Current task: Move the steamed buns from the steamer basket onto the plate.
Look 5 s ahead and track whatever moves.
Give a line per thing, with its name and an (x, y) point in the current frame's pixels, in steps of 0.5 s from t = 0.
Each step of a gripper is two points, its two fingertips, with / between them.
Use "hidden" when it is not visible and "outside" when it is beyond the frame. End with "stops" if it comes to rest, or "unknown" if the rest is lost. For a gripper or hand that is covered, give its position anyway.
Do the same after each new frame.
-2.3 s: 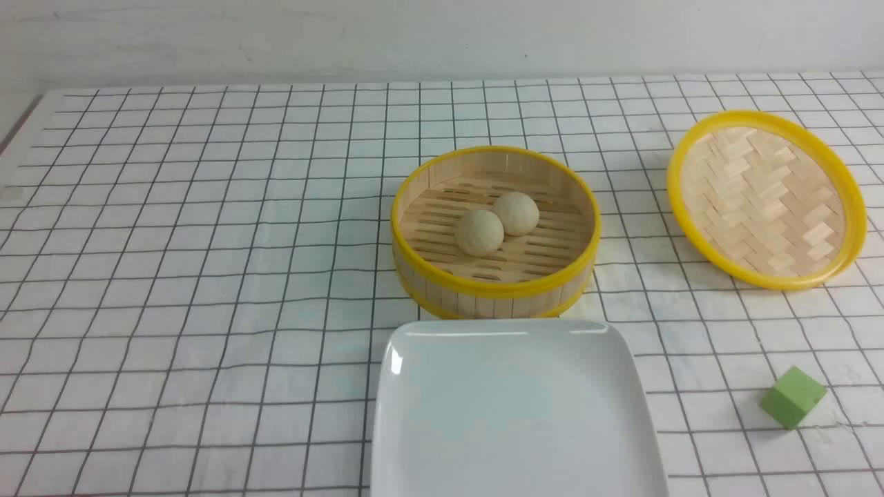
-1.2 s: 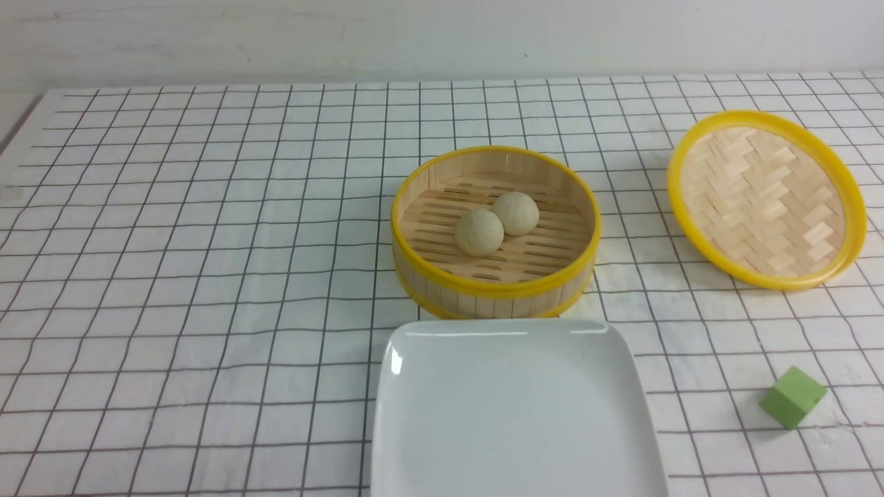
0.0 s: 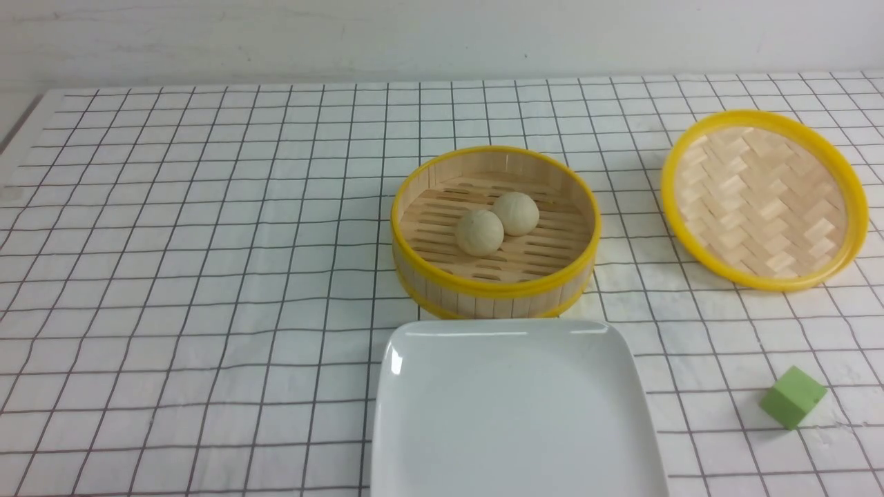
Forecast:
robot's left gripper: outside outside outside outside outside outside (54, 493)/(90, 490) (15, 399)/(25, 385) outside/(34, 392) outside outside
robot's right gripper: outside outside outside outside outside outside outside outside outside (868, 160)/outside (778, 31)/(790, 20)

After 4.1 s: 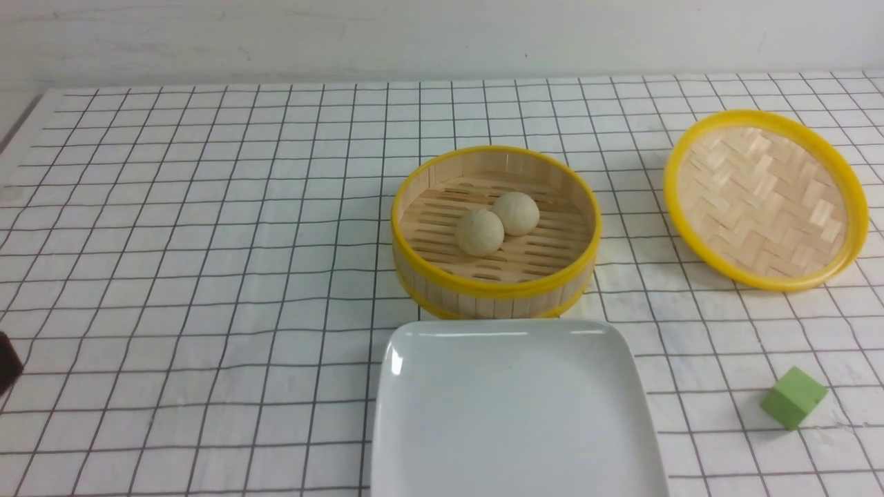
steamed bun: (515, 214) (515, 214) (515, 214) (515, 214) (515, 214) (516, 214) (517, 215) (517, 216) (525, 168) (539, 87) (591, 152)
robot's left gripper: outside/(8, 360) outside outside outside outside/(10, 246) outside/(7, 231) outside/(7, 231) outside/(6, 231) outside/(6, 231) outside/(3, 215) outside/(1, 208)
robot's right gripper: outside (843, 129)/(859, 113) (752, 49)/(762, 39) (608, 125)/(615, 112) (541, 174)/(551, 160) (525, 198)/(534, 184) (511, 197)/(520, 181) (510, 219)/(519, 203) (515, 194)/(516, 193) (547, 69)/(548, 68) (595, 134)/(596, 133)

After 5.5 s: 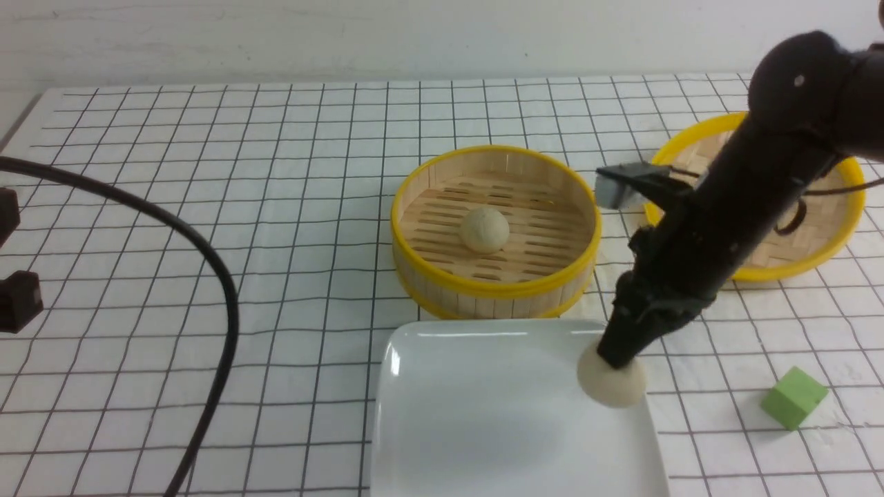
steamed bun: (612, 373) (569, 375) (574, 361) (570, 376) (569, 385) stops
robot's left gripper: outside/(8, 203) outside/(9, 203) outside/(12, 213) outside/(12, 213) outside/(24, 212) (45, 197)/(85, 201) (237, 100)/(272, 110) (356, 28)/(390, 38) (352, 84)/(382, 95) (403, 136)/(428, 145) (441, 189)/(463, 195)
robot's right gripper: (607, 352)/(608, 351) (555, 361)/(556, 360) (568, 346)/(569, 344) (556, 346)/(576, 311) (579, 108)/(623, 66) outside outside outside outside outside outside

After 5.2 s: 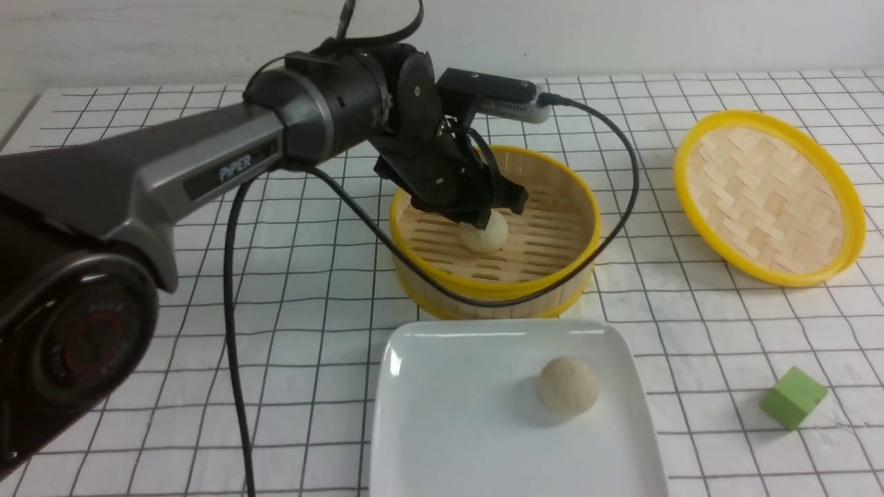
steamed bun: (485, 229) (485, 229) (483, 233) (477, 171) (458, 152) (507, 329) (490, 402) (478, 407) (479, 401) (483, 411) (482, 409)
robot's left gripper: (465, 213)/(487, 219) (478, 211)/(498, 218) (484, 225)/(491, 227) (485, 118)/(487, 119) (464, 123)/(467, 123) (509, 335)/(511, 336) (494, 376)/(496, 377) (476, 387)/(480, 391) (441, 299)/(489, 333) (272, 77)/(351, 106) outside

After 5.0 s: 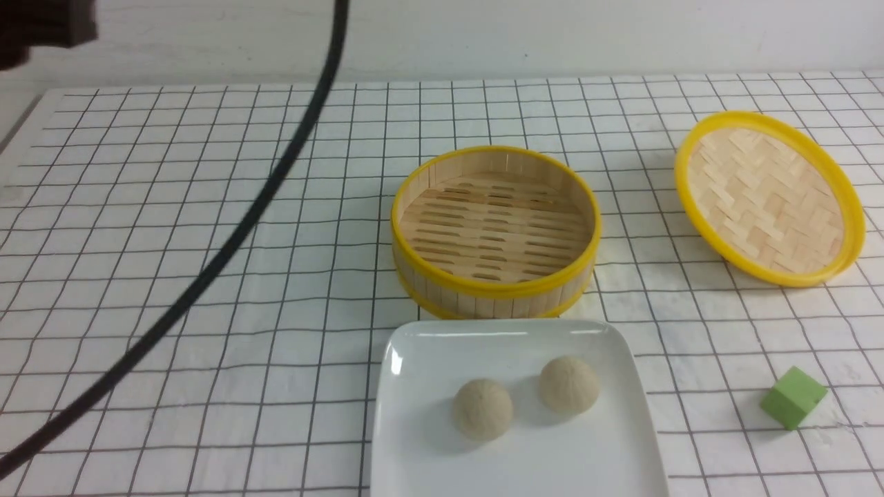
robot's left gripper: outside outside outside outside outside outside outside outside outside (156, 213)/(216, 230) (53, 426)/(110, 426)

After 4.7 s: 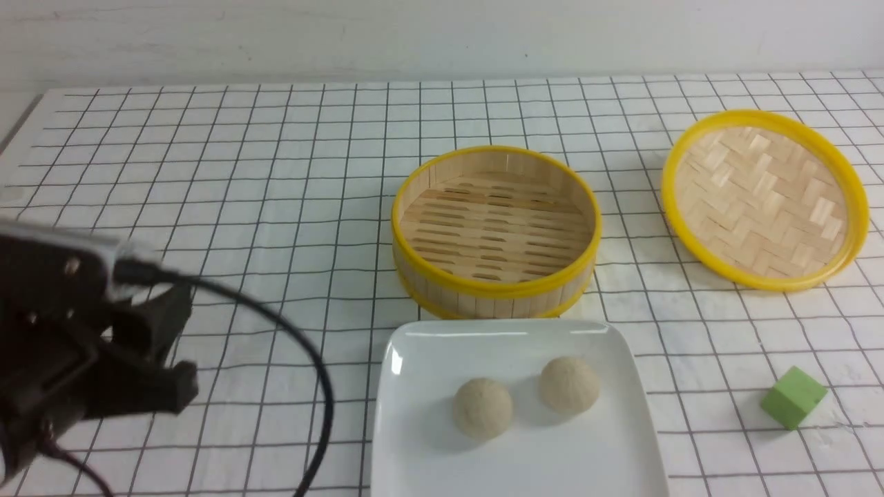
robot's left gripper: (127, 290)/(182, 301) (24, 452)/(83, 448) outside outside/(18, 434) outside/(21, 462) (8, 448)/(59, 439) (67, 467)/(118, 471) outside outside outside outside

